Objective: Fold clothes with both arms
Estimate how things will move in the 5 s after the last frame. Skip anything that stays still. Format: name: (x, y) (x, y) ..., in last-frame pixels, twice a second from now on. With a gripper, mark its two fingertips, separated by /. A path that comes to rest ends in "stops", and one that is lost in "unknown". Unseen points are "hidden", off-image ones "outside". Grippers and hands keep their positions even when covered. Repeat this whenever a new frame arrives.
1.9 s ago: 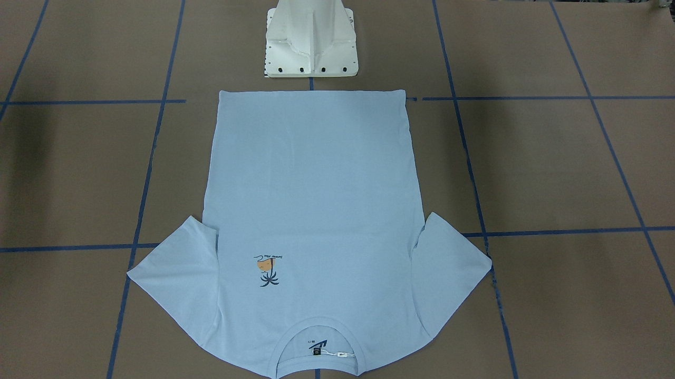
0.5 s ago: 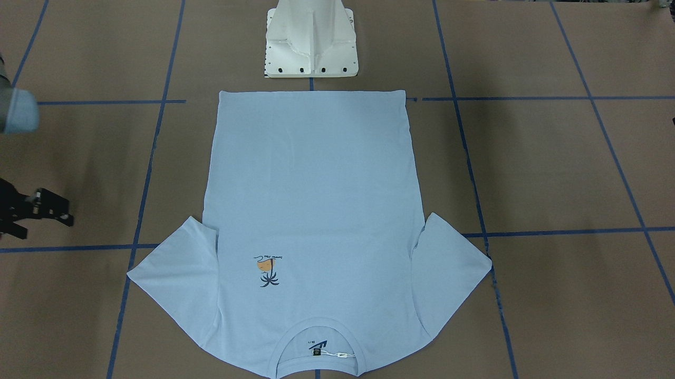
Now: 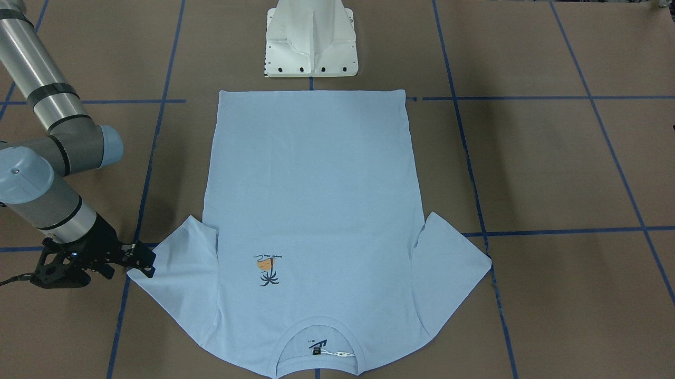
robot's left gripper: outside outside outside outside/(673, 132) outside/(672, 131) outside/(658, 140) (601, 194)/(567, 187) (537, 245)/(506, 247) (511, 264)/(486, 267) (493, 260)/(475, 262) (479, 264)/(479, 264)
robot's right gripper: (152, 274)/(113, 275) (147, 281)/(121, 282) (139, 278)/(134, 278) (185, 265)/(184, 265) (245, 278)/(244, 278) (282, 275)/(267, 273) (299, 228)/(261, 230) (273, 187)/(238, 194) (265, 186)/(230, 193) (260, 187)/(225, 193) (258, 188)/(224, 194)

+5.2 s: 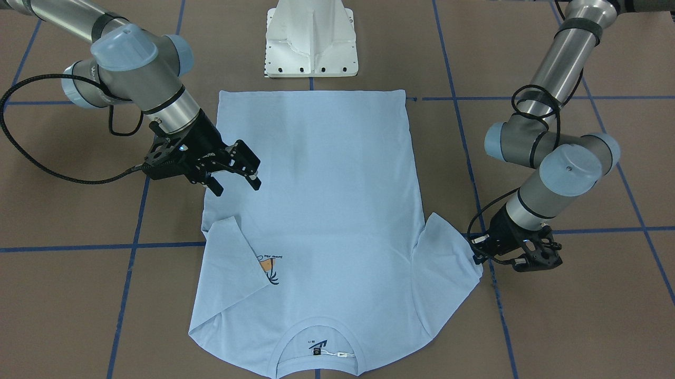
robot's left gripper: (469, 266)/(469, 266) (412, 258)/(411, 258) (390, 266)/(389, 266) (380, 252)/(364, 253) (404, 204)/(372, 203) (411, 178)/(380, 176) stops
robot's right gripper: (257, 189)/(222, 194) (256, 189)/(221, 195) (255, 191)/(220, 196) (254, 192)/(219, 197) (260, 180)/(225, 179) (260, 122)/(231, 113) (243, 108)/(219, 96) (240, 97)/(218, 86) (237, 97)/(217, 87) (235, 98)/(217, 89) (231, 98)/(221, 93)

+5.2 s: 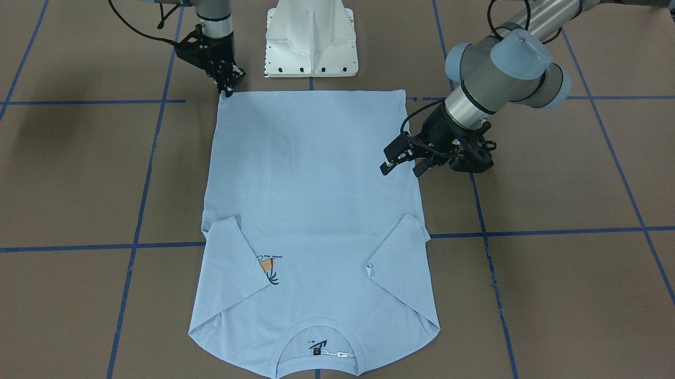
light blue T-shirt: (314, 237) (314, 237) (314, 237) (314, 237) (314, 237) (314, 237) (315, 231) (315, 223) (317, 232) (319, 243) (321, 253)
robot's left gripper: (412, 178)/(381, 175) (402, 170)/(372, 168) (385, 123)/(358, 124) (400, 92)/(375, 99) (408, 96)/(388, 104) (403, 97)/(391, 102) (394, 95)/(394, 95) (383, 68)/(383, 68) (387, 63)/(386, 63) (402, 127)/(402, 127) (427, 195)/(427, 195)
robot's right gripper: (229, 97)/(223, 94) (226, 96)/(225, 96) (228, 95)/(227, 95) (229, 94)/(229, 94) (229, 95)/(229, 95) (229, 95)/(229, 94) (229, 94)/(229, 94) (219, 79)/(218, 78) (216, 81)/(216, 81) (216, 150)/(215, 150) (211, 232)/(210, 232)

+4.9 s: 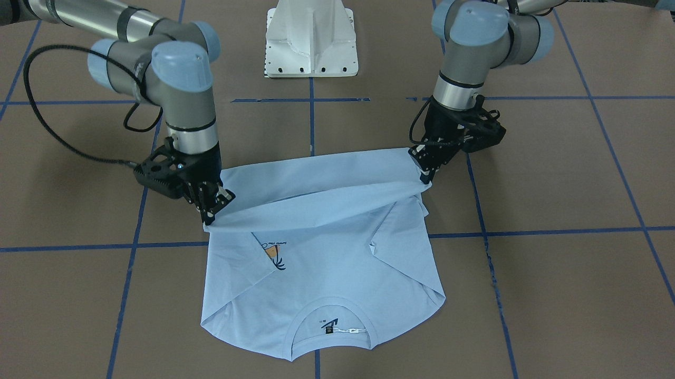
light blue T-shirt: (321, 253) (322, 258) (324, 263) (324, 266) stops
robot's left gripper: (424, 185)/(424, 185) (447, 246)/(447, 246) (456, 267)/(456, 268) (451, 275)/(451, 275) (449, 276)/(449, 276) (454, 275)/(444, 279) stops
robot's right gripper: (210, 220)/(209, 220) (208, 287)/(208, 286) (208, 305)/(208, 305) (207, 310)/(206, 309) (198, 316)/(198, 315) (202, 317)/(196, 315) (212, 312)/(195, 306) (211, 237)/(193, 229) (217, 216)/(197, 207) (216, 212)/(200, 205) (208, 203)/(207, 202)

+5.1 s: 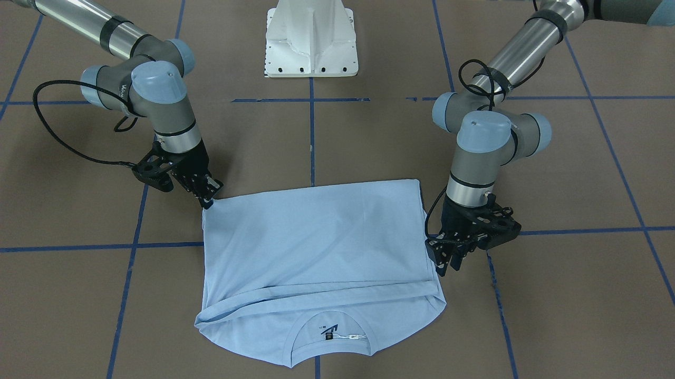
light blue T-shirt: (322, 268) (291, 212) (263, 161) (260, 154) (257, 147) (256, 146) (256, 146) (256, 146) (272, 156) (297, 174) (319, 204)
robot's left gripper: (452, 272)/(438, 277) (428, 240)/(413, 243) (405, 202)/(386, 205) (403, 186)/(383, 189) (387, 153)/(370, 157) (373, 143)/(359, 148) (374, 144)/(361, 148) (370, 144)/(365, 146) (383, 157)/(382, 157) (407, 218)/(407, 218) (422, 298)/(422, 299)
robot's right gripper: (208, 197)/(207, 197) (211, 119)/(210, 119) (214, 55)/(214, 55) (221, 40)/(211, 39) (215, 79)/(188, 74) (221, 108)/(193, 103) (223, 109)/(194, 105) (222, 110)/(194, 105) (222, 111)/(194, 106) (232, 110)/(204, 106) (243, 107)/(216, 106)

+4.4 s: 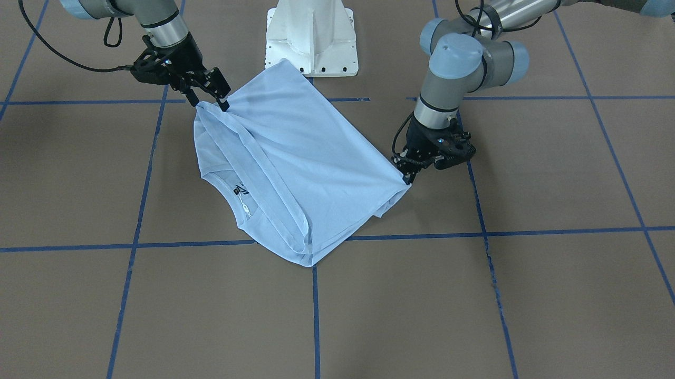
light blue T-shirt: (292, 167) (314, 197) (333, 224) stops
robot's left gripper: (407, 200)/(407, 200) (418, 285)/(417, 285) (425, 306)/(420, 308) (434, 273)/(422, 277) (429, 263)/(417, 267) (425, 260)/(413, 264) (423, 257)/(411, 261) stops
robot's right gripper: (229, 110)/(201, 106) (241, 108)/(214, 106) (260, 116)/(232, 115) (294, 139)/(263, 142) (300, 147)/(281, 153) (299, 147)/(285, 153) (305, 140)/(292, 147) (301, 138)/(289, 144) (290, 136)/(290, 136) (286, 137)/(286, 137) (266, 142)/(266, 142)

